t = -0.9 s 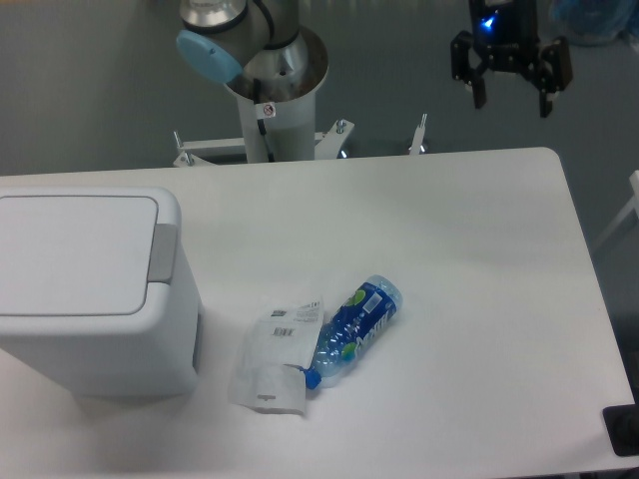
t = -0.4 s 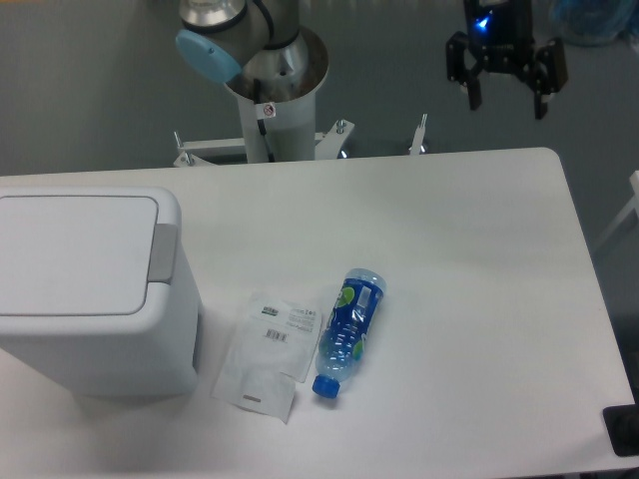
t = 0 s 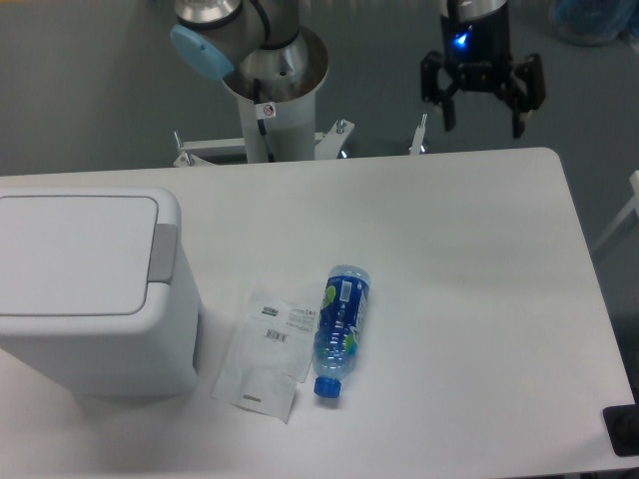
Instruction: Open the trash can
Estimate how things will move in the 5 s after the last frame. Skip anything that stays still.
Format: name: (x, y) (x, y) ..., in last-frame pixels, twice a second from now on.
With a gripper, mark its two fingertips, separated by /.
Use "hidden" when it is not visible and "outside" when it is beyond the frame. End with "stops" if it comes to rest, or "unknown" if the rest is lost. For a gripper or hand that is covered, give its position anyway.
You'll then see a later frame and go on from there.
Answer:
white trash can lid: (74, 255) (74, 255) (74, 255) (74, 255) (74, 255) (74, 255) (74, 255) (74, 255) (74, 255) (69, 253) (27, 228)
gripper: (520, 130)/(457, 124) (469, 181)/(398, 184) (402, 231)/(330, 245) (333, 249)/(258, 258) (290, 253)/(213, 257) (268, 259)/(191, 261) (255, 265)/(179, 265) stops

